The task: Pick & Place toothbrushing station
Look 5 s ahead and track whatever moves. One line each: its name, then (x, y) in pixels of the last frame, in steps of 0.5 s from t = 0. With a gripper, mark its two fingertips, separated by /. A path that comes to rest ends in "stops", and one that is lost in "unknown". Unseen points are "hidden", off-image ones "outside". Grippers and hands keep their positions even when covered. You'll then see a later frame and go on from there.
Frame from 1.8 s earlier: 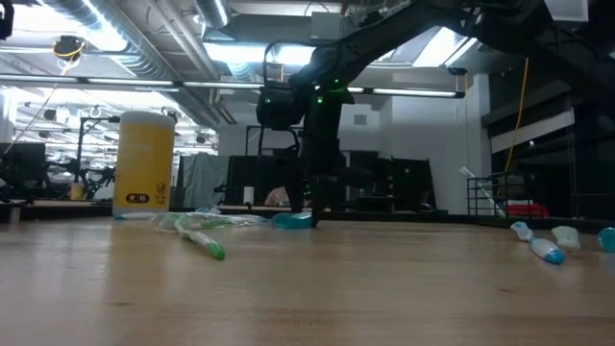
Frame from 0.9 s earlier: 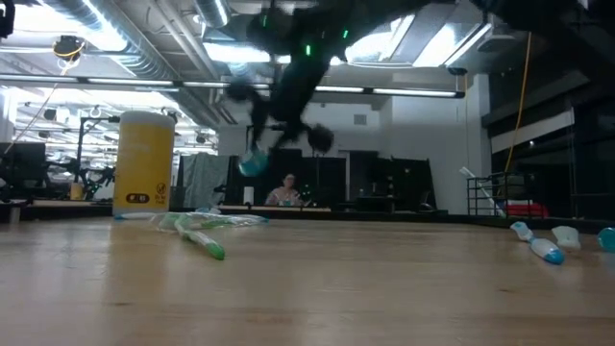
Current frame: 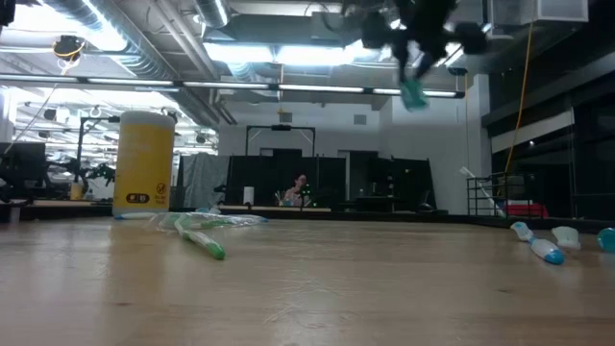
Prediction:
small blue mouthwash bottle: (412, 90) (477, 122) (488, 132) (495, 138) (499, 151) (511, 157) (511, 157) (510, 158) (498, 155) (472, 146) (443, 115)
robot's right gripper: (402, 84)/(413, 85) (474, 113)/(485, 115) (491, 121)/(501, 122) (494, 126)/(504, 126) (492, 136)/(502, 135) (503, 142)/(514, 141) (505, 142)/(515, 141) (506, 143)/(516, 142) (500, 141)/(511, 140) (468, 132)/(478, 132) (428, 116)/(438, 116)

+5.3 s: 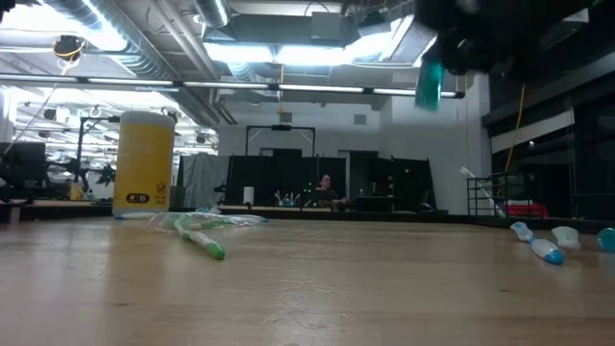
small blue mouthwash bottle: (430, 79) (446, 6) hidden (346, 41) (331, 104) (381, 130) (441, 127) (474, 132) (502, 139) (509, 145) (510, 151)
robot's right gripper: (425, 57)/(434, 63) outside outside (323, 26)/(331, 32) (312, 102)/(317, 106) (371, 122)/(379, 123) (436, 115)/(445, 115) (493, 127)/(503, 126) (507, 126)/(517, 125) (506, 141)/(515, 141) (506, 142)/(516, 143)

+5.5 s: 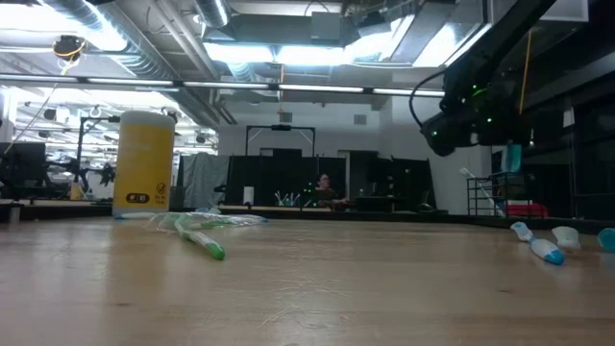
small blue mouthwash bottle: (512, 157) (512, 165) (501, 163) (499, 189) (495, 208) (494, 213) stops
small blue mouthwash bottle: (610, 240) (610, 240) (610, 240) (610, 240) (610, 240) (610, 240) (610, 240) (610, 240) (610, 240) (591, 238) (582, 237)
wrapped blue and white toothbrush: (538, 244) (538, 244) (538, 244) (538, 244) (538, 244) (538, 244) (538, 244) (538, 244) (538, 244) (520, 243) (514, 242)
toothbrush in clear wrapper: (566, 236) (566, 236) (566, 236) (566, 236) (566, 236) (566, 236) (566, 236) (566, 236) (566, 236) (540, 237) (536, 237)
robot's right gripper: (509, 140)/(519, 140) (505, 146)/(518, 146) (494, 143)/(507, 144) (487, 140)/(502, 140) (470, 131)/(482, 132) (412, 109)/(425, 113) outside outside outside outside (473, 183)/(482, 186)

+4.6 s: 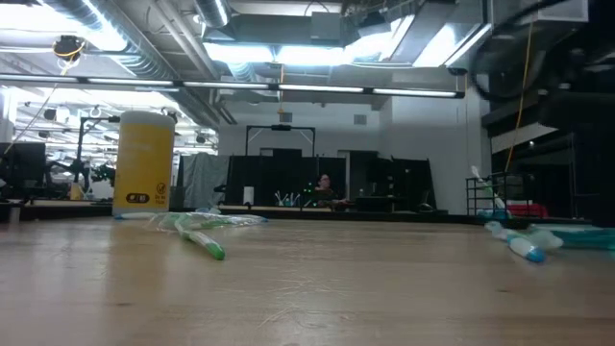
small blue mouthwash bottle: (586, 237) (581, 236) (581, 236) (581, 236) (564, 236) (385, 227) (296, 222) stops
wrapped blue and white toothbrush: (516, 243) (514, 242) (514, 242) (514, 242) (495, 241) (325, 234) (242, 232) stops
toothbrush in clear wrapper: (533, 237) (536, 237) (536, 237) (536, 237) (509, 236) (334, 228) (249, 225) (246, 224) stops
robot's left gripper: outside outside outside outside outside outside (174, 49)/(178, 38) (245, 150)/(246, 146) (272, 202)/(273, 203) (277, 202)/(280, 204) (278, 230)/(281, 231)
robot's right gripper: (602, 227)/outside (478, 171)/(486, 174) (613, 179)/outside outside outside (432, 189)/(439, 191) (390, 105)/(396, 109) (409, 69)/(415, 73) (430, 52)/(436, 58) (435, 50)/(441, 56) (436, 51)/(442, 57)

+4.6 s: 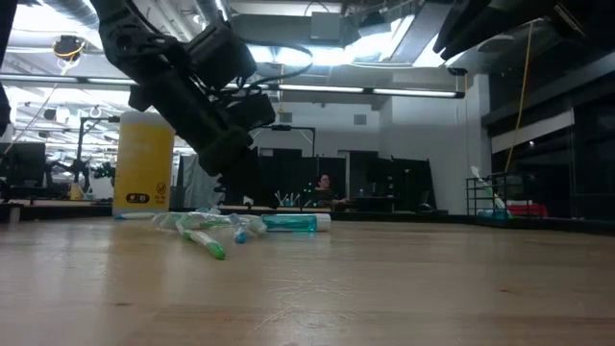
small blue mouthwash bottle: (295, 222) (299, 222) (302, 223) (297, 223) (289, 223) (286, 223) (279, 224) (280, 224) (271, 224) (262, 224) (255, 224)
wrapped blue and white toothbrush: (239, 232) (239, 232) (238, 232) (238, 232) (238, 232) (238, 232) (231, 232) (231, 232) (220, 232) (208, 232) (199, 232)
toothbrush in clear wrapper: (246, 224) (243, 224) (240, 224) (240, 224) (240, 224) (242, 224) (234, 224) (234, 224) (227, 224) (220, 224) (214, 224)
wrapped green and white toothbrush: (200, 239) (200, 239) (200, 239) (200, 239) (200, 239) (200, 239) (200, 239) (200, 239) (192, 240) (185, 241) (179, 241)
robot's left gripper: (277, 203)/(280, 205) (281, 227)/(285, 228) (286, 225)/(287, 224) (302, 199)/(318, 188) (290, 216)/(311, 208) (287, 231)/(309, 225) (274, 235)/(289, 233) (285, 230)/(305, 223) (288, 228)/(305, 222) (269, 227)/(287, 224) (249, 235)/(267, 233)
robot's right gripper: (435, 51)/(442, 56) (436, 51)/(442, 57) (435, 51)/(442, 57) (437, 50)/(444, 55) (446, 50)/(452, 55) (450, 42)/(456, 48) (445, 36)/(452, 43) (440, 31)/(446, 37) (440, 31)/(446, 37) (439, 29)/(445, 36) (436, 27)/(442, 33)

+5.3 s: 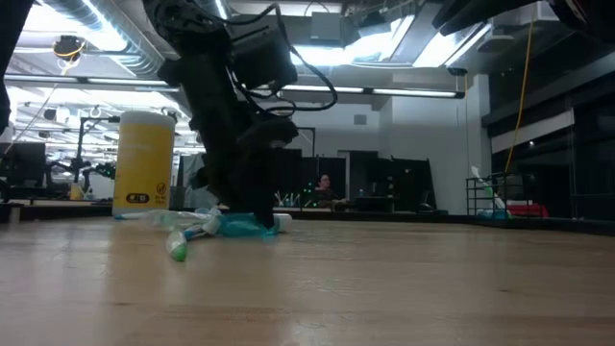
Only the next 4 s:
small blue mouthwash bottle: (254, 225) (275, 221) (291, 146) (307, 70) (300, 59) (287, 37) (289, 36) stops
robot's left gripper: (250, 238)/(259, 236) (286, 213)/(291, 208) (314, 121)/(314, 119) (313, 59)/(314, 57) (308, 43)/(309, 40) (294, 27)/(294, 24) (296, 22)/(296, 19) (296, 26)/(297, 23) (286, 33)/(288, 13)
robot's right gripper: (435, 26)/(441, 32) (432, 21)/(437, 28) (417, 29)/(423, 36) (364, 26)/(379, 43) (321, 10)/(341, 38) (315, 19)/(336, 46) (308, 20)/(328, 46) (308, 16)/(319, 30) (311, 17)/(320, 31)

